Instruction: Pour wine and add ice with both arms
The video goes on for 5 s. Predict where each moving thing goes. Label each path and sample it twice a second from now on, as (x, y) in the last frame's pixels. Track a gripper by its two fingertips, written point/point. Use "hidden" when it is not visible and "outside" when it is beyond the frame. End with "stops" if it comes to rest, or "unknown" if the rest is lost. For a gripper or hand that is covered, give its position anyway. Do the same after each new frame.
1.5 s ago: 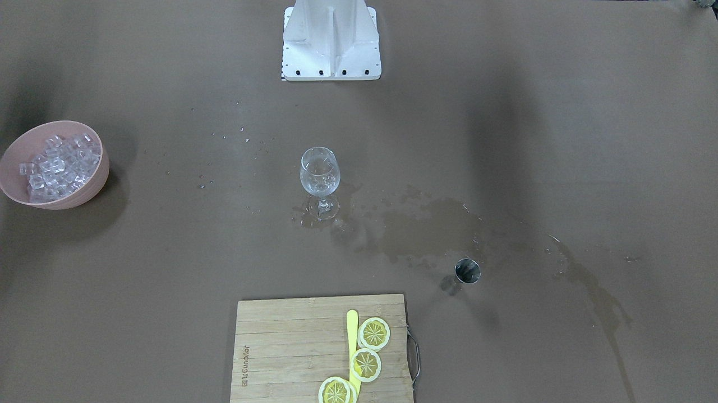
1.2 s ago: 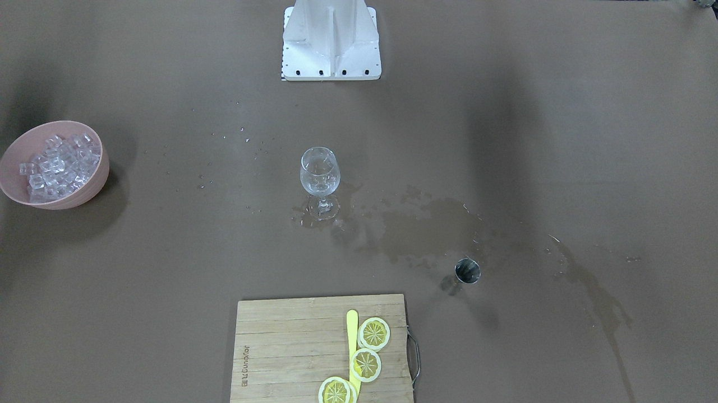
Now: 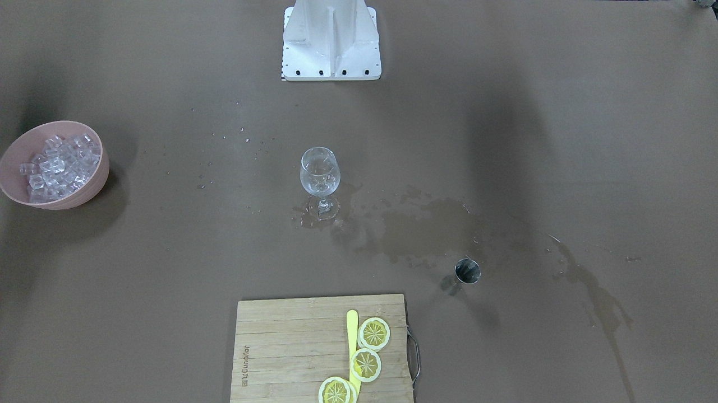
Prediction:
robot's left gripper: outside (707, 172)/(663, 151) (654, 209)/(608, 188) (579, 243)/(536, 219) (520, 243)/(479, 222) (488, 251)/(447, 230) (493, 259)/(451, 242) (493, 267)/(450, 251) (494, 274)/(450, 261) (489, 279)/(446, 266) (489, 289)/(445, 278)

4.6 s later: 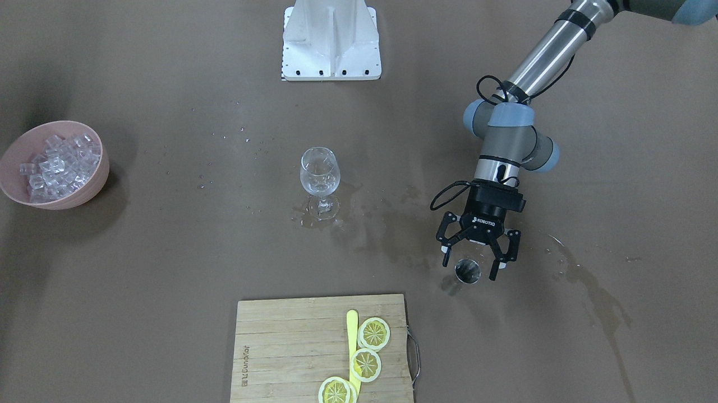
steel jigger: (460, 278) (460, 278) (460, 278) (462, 278) (464, 280) (464, 286) (455, 270) (445, 254) (437, 237) (426, 218) (409, 197)
robot's left gripper: (489, 280)/(446, 267) (489, 290)/(445, 279) (488, 293)/(444, 283) (484, 297)/(445, 287) (473, 298)/(450, 293) (461, 295)/(452, 292) (453, 289)/(444, 286) (438, 272)/(428, 267) (431, 258)/(420, 253) (416, 233)/(406, 227) (400, 204)/(390, 200)

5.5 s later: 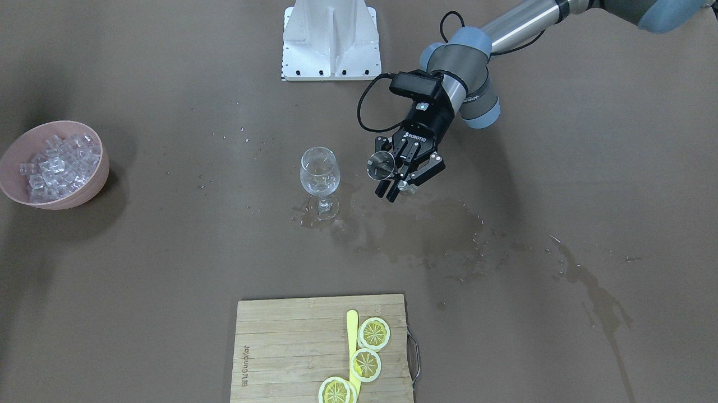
steel jigger: (392, 175) (377, 168) (362, 160) (355, 155) (352, 151) (354, 149) (355, 151) (355, 153) (353, 146) (459, 178) (567, 211)
robot's left gripper: (389, 199)/(379, 195) (375, 199)/(367, 196) (358, 184)/(351, 182) (349, 178)/(344, 177) (347, 169)/(344, 169) (350, 172)/(348, 172) (352, 175)/(352, 176) (353, 177)/(354, 178) (351, 169)/(350, 171) (413, 195)/(405, 194) (535, 230)/(524, 229)

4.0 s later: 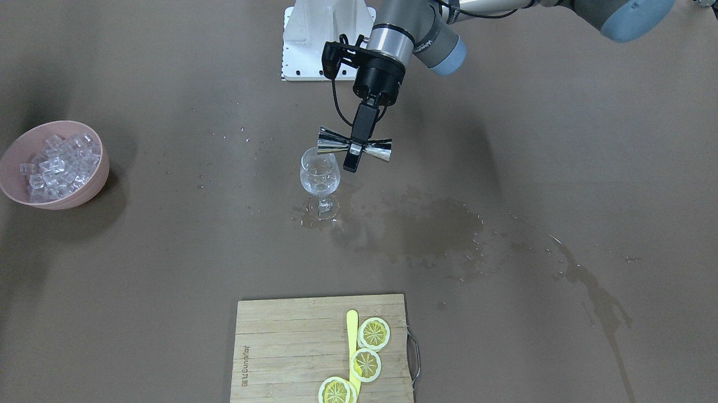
steel jigger: (353, 146) (462, 179) (570, 212) (662, 238) (698, 240) (699, 255) (688, 262) (678, 268) (668, 275) (663, 280) (659, 284)
robot's left gripper: (351, 169)/(351, 171) (416, 196)/(408, 195) (539, 231)/(527, 229) (658, 253)/(647, 253) (711, 264)/(701, 264) (706, 280)/(697, 281) (676, 288)/(668, 289) (672, 290)/(663, 291) (666, 289)/(657, 290) stops

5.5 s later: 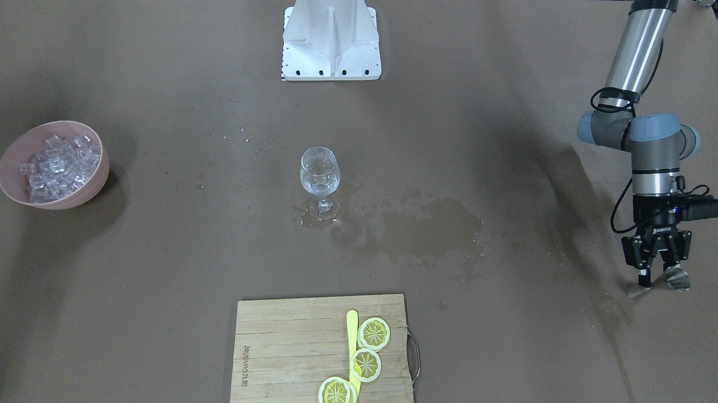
clear ice cube: (55, 166) (55, 166) (55, 166) (55, 166) (55, 166) (55, 166) (55, 166) (57, 166) (78, 169) (100, 173) (126, 175)
robot's left gripper: (666, 285)/(648, 288) (678, 262)/(641, 265) (714, 243)/(676, 242) outside/(711, 216) outside/(711, 180) outside/(706, 174) stops
robot's right gripper: outside outside outside outside (17, 158)/outside (43, 146)/outside (64, 156)/(18, 167) (65, 159)/(30, 168) (59, 159)/(48, 162) (77, 157)/(66, 160) (166, 175)/(154, 178)

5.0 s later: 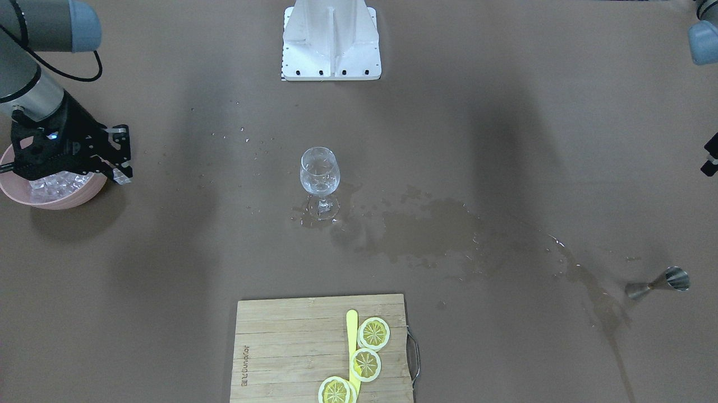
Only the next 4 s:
clear ice cube: (121, 176) (253, 157) (319, 149) (319, 173) (320, 180) stops
robot's left gripper: outside/(706, 174) outside/(702, 172) outside/(701, 172) outside/(701, 172) outside/(700, 174) outside/(710, 170) outside outside outside
robot's right gripper: (161, 175)/(150, 179) (296, 158)/(284, 160) (331, 156)/(319, 158) (341, 153)/(307, 159) (256, 184)/(204, 190) (60, 208)/outside outside outside outside

